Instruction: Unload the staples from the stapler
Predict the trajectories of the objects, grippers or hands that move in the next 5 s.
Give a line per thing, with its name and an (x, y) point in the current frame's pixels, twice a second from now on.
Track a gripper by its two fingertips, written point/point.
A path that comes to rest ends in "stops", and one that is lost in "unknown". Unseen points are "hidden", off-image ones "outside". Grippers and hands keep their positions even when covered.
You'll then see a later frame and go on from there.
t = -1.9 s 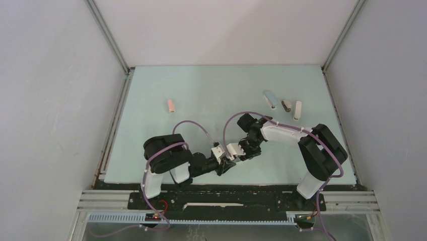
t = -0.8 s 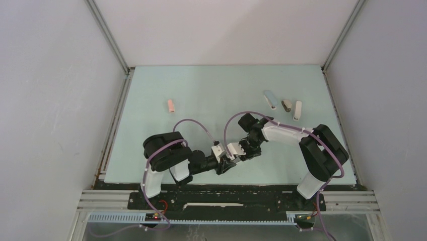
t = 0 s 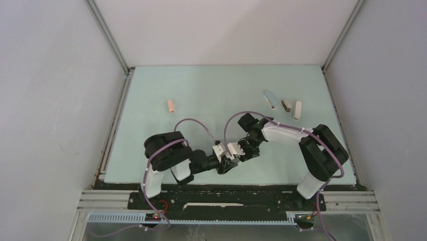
robot's left gripper: (235, 157)/(238, 164) (235, 158)/(238, 163) (235, 156)/(239, 163) (235, 156)/(239, 164) (236, 156)/(240, 162) (237, 157)/(239, 161) (237, 157)/(239, 161) (237, 156)/(239, 160) (237, 156)/(240, 160) (237, 154)/(241, 161) (227, 153)/(234, 161)
robot's right gripper: (247, 160)/(242, 153) (247, 160)/(243, 154) (249, 160)/(242, 150) (251, 158)/(245, 147) (251, 158)/(246, 150) (250, 158)/(247, 152) (249, 158)/(246, 153) (249, 158)/(246, 153) (249, 158)/(246, 153) (249, 159)/(244, 150) (250, 156)/(245, 145)

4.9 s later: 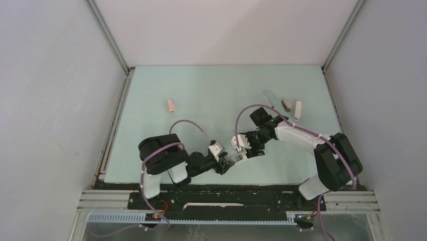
robot's left gripper: (228, 153)/(235, 162) (211, 145)/(221, 153) (209, 140)/(218, 144) (201, 157)/(212, 158) (210, 162)/(219, 161) (222, 164)/(228, 163) (228, 162)/(233, 161) (230, 161)/(233, 160) stops
robot's right gripper: (250, 157)/(244, 145) (248, 153)/(245, 142) (249, 149)/(249, 146) (253, 142)/(253, 142) (257, 144)/(257, 144) (256, 150)/(256, 150) (254, 154)/(254, 154) stops

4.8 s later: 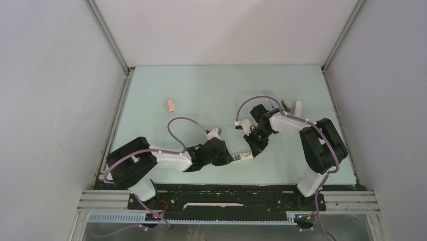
robot's left gripper: (229, 159)/(233, 159) (230, 159)/(233, 159) (231, 159)/(234, 159) (231, 158)/(234, 158) (232, 158)/(235, 157) (231, 156)/(234, 156) (229, 154)/(234, 153) (226, 148)/(234, 148) (211, 148)/(219, 150) (217, 150)/(223, 157) (223, 152)/(229, 161)
robot's right gripper: (254, 156)/(254, 156) (253, 157)/(253, 157) (253, 157)/(253, 157) (253, 153)/(253, 153) (253, 149)/(253, 149) (250, 148)/(250, 148) (250, 147)/(251, 147) (253, 147)/(255, 145) (254, 134)/(255, 131) (246, 159)/(240, 141) (248, 156)/(243, 142)

